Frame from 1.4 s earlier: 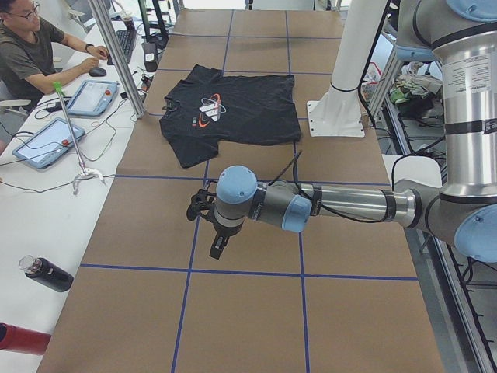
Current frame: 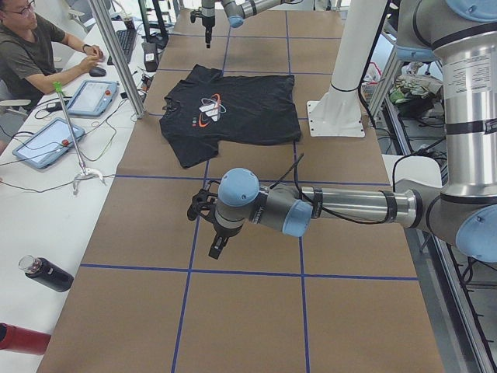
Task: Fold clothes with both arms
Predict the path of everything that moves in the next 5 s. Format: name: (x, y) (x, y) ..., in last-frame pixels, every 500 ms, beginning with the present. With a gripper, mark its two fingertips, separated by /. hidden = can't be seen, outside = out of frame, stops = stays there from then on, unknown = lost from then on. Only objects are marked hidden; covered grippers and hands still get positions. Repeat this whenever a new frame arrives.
robot's left gripper: (216, 252)/(229, 227) (216, 252)/(229, 227) (216, 252)/(229, 227) (216, 252)/(229, 228) (216, 252)/(229, 227) (216, 252)/(229, 228) (216, 252)/(229, 227) (216, 252)/(229, 227) (216, 252)/(229, 227) (212, 249)/(225, 224) (198, 233)/(212, 209)
robot's right gripper: (210, 48)/(212, 41) (203, 60)/(203, 52) (199, 65)/(198, 58) (198, 67)/(197, 61) (198, 67)/(197, 64) (197, 65)/(197, 65) (210, 59)/(210, 59) (212, 67)/(212, 67) (211, 84)/(211, 84) (207, 89)/(207, 89) (207, 93)/(208, 87)

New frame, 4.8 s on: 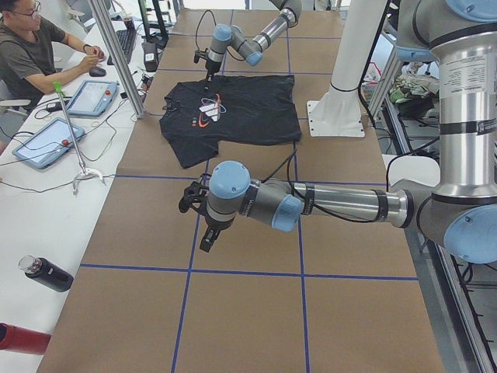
robot's left gripper: (207, 244)/(220, 220) (185, 209)/(198, 187) (184, 184)/(194, 165) (186, 175)/(195, 159) (184, 172)/(192, 157) (183, 168)/(189, 157) (182, 171)/(187, 160) (183, 170)/(187, 161) (185, 169)/(187, 162) (185, 161)/(185, 161) (195, 131)/(195, 131)
robot's right gripper: (206, 92)/(207, 89) (212, 89)/(213, 81) (226, 78)/(227, 72) (233, 72)/(234, 66) stops

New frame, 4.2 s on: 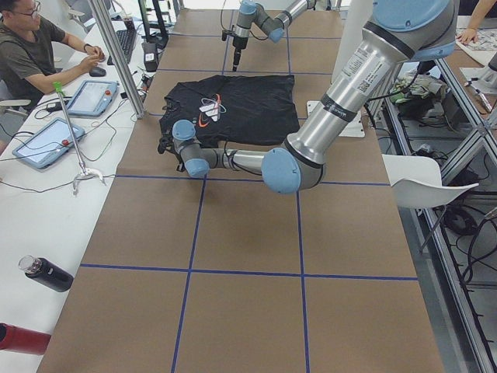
robot's left gripper: (184, 168)/(186, 163) (187, 150)/(187, 150) (203, 118)/(203, 118) (213, 104)/(213, 104) (209, 106)/(209, 105) (208, 103)/(208, 103) (211, 103)/(210, 90) (222, 98)/(221, 79) stops
robot's right gripper: (235, 71)/(235, 65) (235, 71)/(236, 65) (235, 71)/(236, 65) (235, 71)/(236, 65) (235, 72)/(236, 65) (235, 72)/(236, 66) (238, 68)/(240, 63) (251, 68)/(256, 63) (272, 75)/(279, 70) (284, 76)/(290, 71) (289, 77)/(294, 72)

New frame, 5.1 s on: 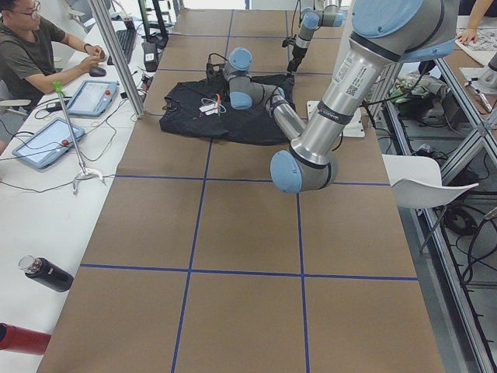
robot's left gripper: (223, 97)/(223, 79) (223, 98)/(223, 80) (223, 100)/(223, 82) (225, 103)/(225, 84) (255, 125)/(250, 107) (294, 138)/(287, 122) (303, 139)/(295, 125) (302, 142)/(294, 129) (299, 139)/(295, 133) (296, 131)/(296, 131) (297, 126)/(297, 126)

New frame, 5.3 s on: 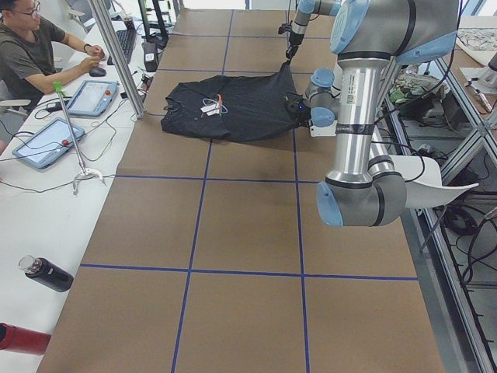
black printed T-shirt: (231, 106) (226, 107) (220, 107) (213, 106) (209, 105) (206, 105) stops
robot's left gripper: (298, 124)/(298, 124) (287, 117)/(287, 117) (257, 115)/(257, 114) (233, 119)/(233, 119) (216, 122)/(216, 122) (201, 127)/(201, 127) (194, 130)/(194, 130) (192, 133)/(192, 132) (190, 134)/(188, 129) (190, 136)/(186, 123) (190, 136)/(186, 123)
robot's right gripper: (289, 64)/(289, 64) (282, 60)/(282, 60) (263, 55)/(263, 55) (237, 52)/(238, 52) (221, 54)/(221, 54) (207, 58)/(207, 58) (201, 62)/(201, 62) (198, 65)/(198, 64) (197, 66)/(200, 64) (218, 67)/(224, 63) (231, 71)/(239, 68)

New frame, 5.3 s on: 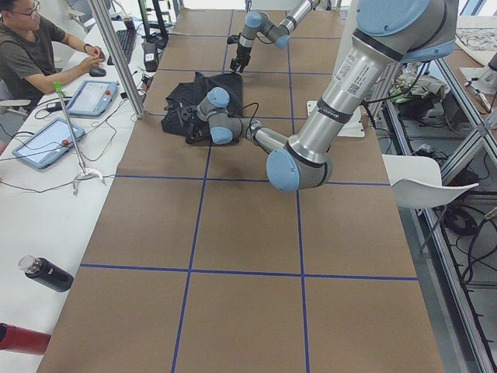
black printed T-shirt: (204, 107) (205, 107) (206, 106) (227, 102) (249, 98) (260, 96) stops
robot's left gripper: (190, 137)/(186, 124) (190, 137)/(186, 124) (190, 137)/(187, 124) (193, 126)/(190, 112) (205, 114)/(202, 99) (219, 115)/(214, 101) (239, 123)/(232, 111) (245, 130)/(238, 119) (249, 134)/(243, 123) (248, 135)/(243, 126) (245, 130)/(245, 129)
robot's right gripper: (234, 76)/(241, 73) (233, 80)/(238, 77) (238, 75)/(238, 75) (260, 67)/(260, 67) (295, 72)/(295, 72) (306, 73)/(308, 71) (289, 68)/(296, 62) (278, 69)/(287, 63) (264, 66)/(274, 61) stops

